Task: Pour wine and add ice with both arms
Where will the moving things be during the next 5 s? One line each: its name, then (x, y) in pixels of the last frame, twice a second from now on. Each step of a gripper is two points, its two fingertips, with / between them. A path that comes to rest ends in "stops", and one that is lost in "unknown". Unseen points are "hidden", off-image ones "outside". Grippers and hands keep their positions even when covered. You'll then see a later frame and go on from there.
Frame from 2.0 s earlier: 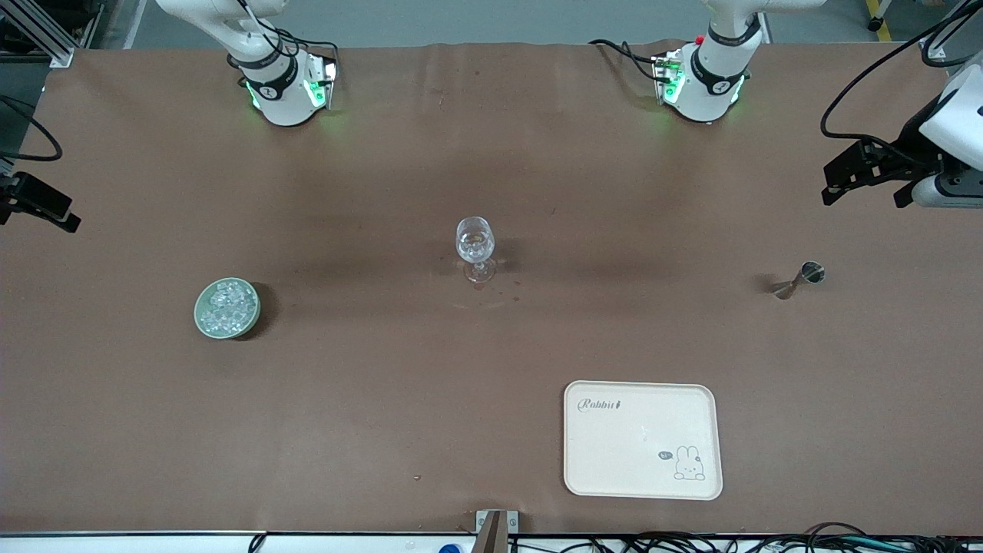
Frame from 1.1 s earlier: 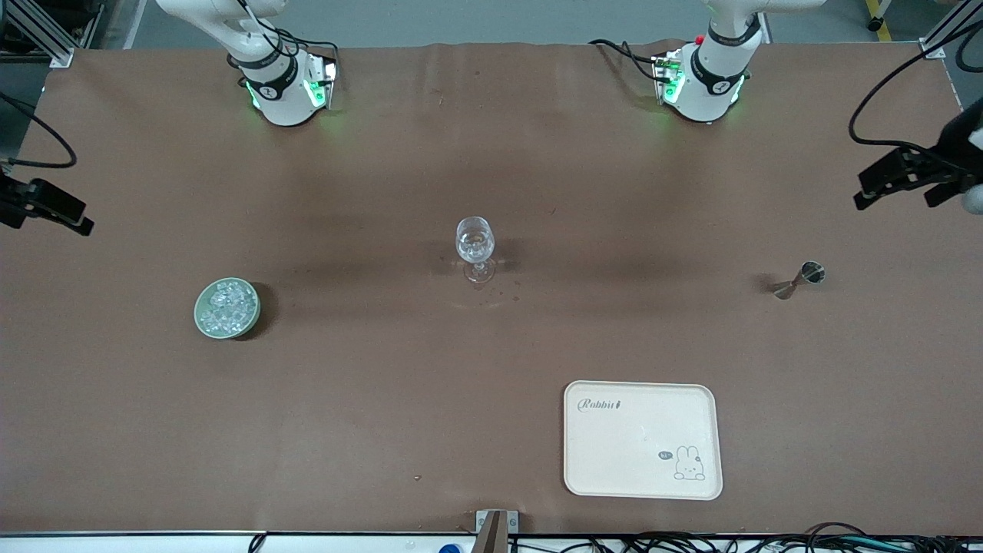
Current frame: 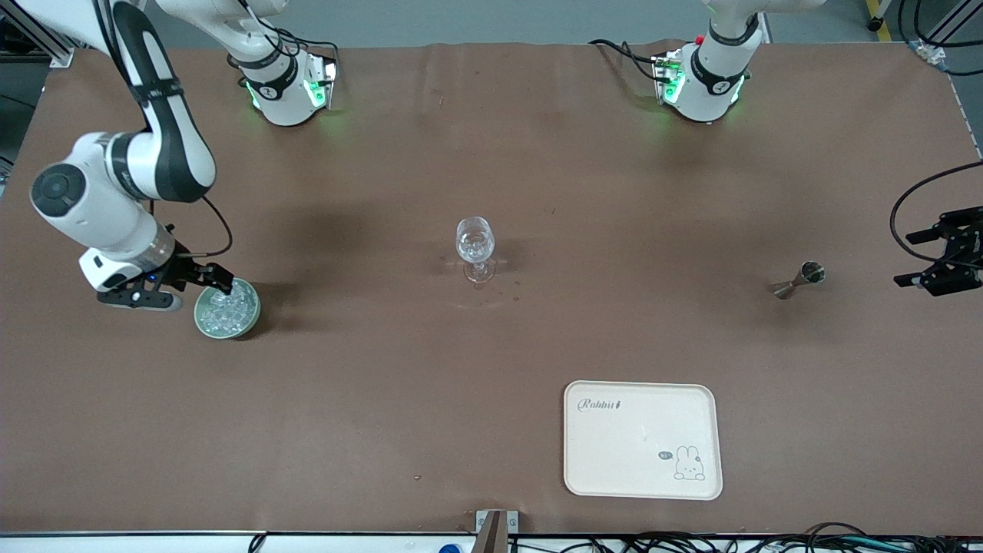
metal jigger: (800, 280) (800, 280) (800, 280) (800, 280) (800, 280) (800, 280) (800, 279) (800, 277) (798, 274) (798, 269) (786, 266)
clear ice cube: (240, 298) (240, 298) (240, 298) (240, 298) (240, 298) (239, 298) (231, 297) (193, 297) (128, 285) (75, 252) (50, 235)
robot's left gripper: (898, 281)/(909, 242) (881, 299)/(878, 259) (854, 306)/(847, 266) (814, 300)/(809, 263) (808, 302)/(798, 265) (803, 301)/(793, 264) (797, 296)/(788, 271) (791, 286)/(787, 277) (790, 282)/(787, 273) (794, 275)/(791, 265) (795, 272)/(792, 261)
robot's right gripper: (182, 287)/(225, 290) (201, 295)/(239, 298) (215, 296)/(239, 298) (220, 297)/(241, 298) (222, 296)/(241, 298) (227, 297)/(236, 298) (219, 297)/(228, 298) (181, 299)/(192, 300) (107, 286)/(120, 288) (41, 243)/(56, 245) (31, 235)/(46, 237)

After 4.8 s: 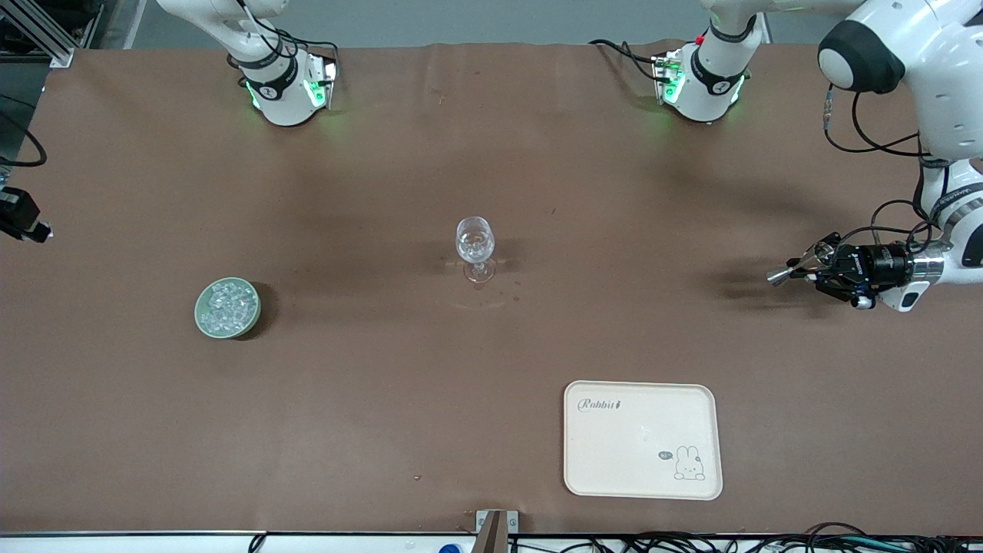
metal jigger: (797, 267) (774, 265) (731, 261) (652, 253) (574, 251) (526, 236) (514, 234) (508, 235) (504, 238) (499, 243) (490, 242)
robot's left gripper: (792, 273)/(790, 263) (785, 273)/(783, 262) (727, 271)/(727, 260) (638, 262)/(641, 251) (561, 261)/(564, 250) (523, 251)/(527, 241) (515, 249)/(519, 240) (508, 250)/(512, 241) (512, 253)/(515, 244) (503, 260)/(506, 251) (498, 258)/(502, 249)

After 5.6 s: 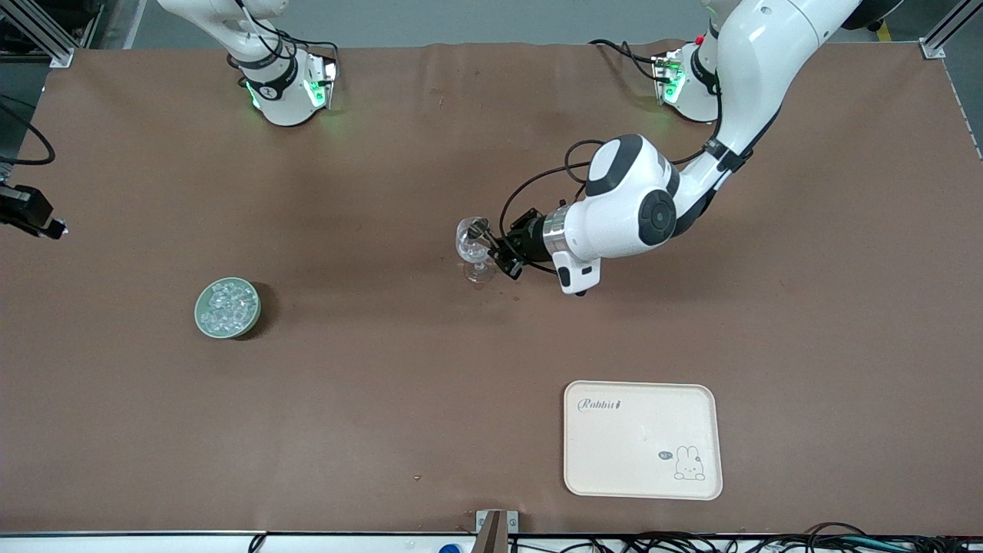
metal jigger: (487, 240) (546, 270) (604, 301) (679, 314) (723, 330) (743, 352) (714, 387) (685, 421) stops
clear ice cube: (64, 232) (137, 232) (210, 232) (332, 231) (423, 231) (482, 233) (482, 235) (481, 237) (478, 243) stops
robot's left gripper: (491, 253)/(495, 244) (508, 266)/(511, 256) (579, 312)/(581, 301) (672, 327)/(672, 317) (745, 309)/(744, 300) (731, 387)/(726, 376) (682, 439)/(675, 429) (666, 442)/(660, 432) (675, 439)/(669, 430) (696, 438)/(676, 408) (730, 416)/(707, 373)
robot's right gripper: (45, 231)/(60, 233) (47, 231)/(62, 232) (109, 231)/(122, 235) (316, 227)/(327, 233) (430, 226)/(440, 231) (460, 226)/(469, 231) (465, 224)/(474, 230) (468, 224)/(477, 229) (466, 226)/(476, 231) (463, 225)/(478, 233) (452, 225)/(486, 244)

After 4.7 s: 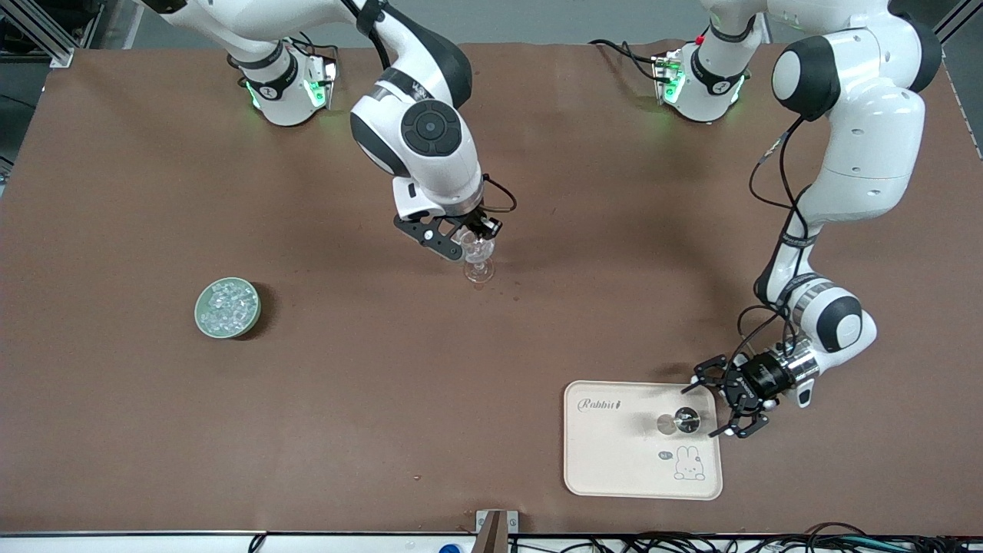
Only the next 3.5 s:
robot's left gripper: (712, 435)/(686, 395) (740, 410)/(721, 366) (804, 411)/(796, 369) (900, 388)/(902, 352) (855, 313)/(905, 302) (832, 223)/(891, 222) (811, 222)/(874, 223) (808, 220)/(870, 220)
robot's right gripper: (462, 224)/(479, 234) (428, 231)/(470, 254) (255, 235)/(309, 257) (68, 235)/(134, 251) outside/(62, 227) outside/(65, 227) outside/(67, 227) (3, 219)/(70, 226)

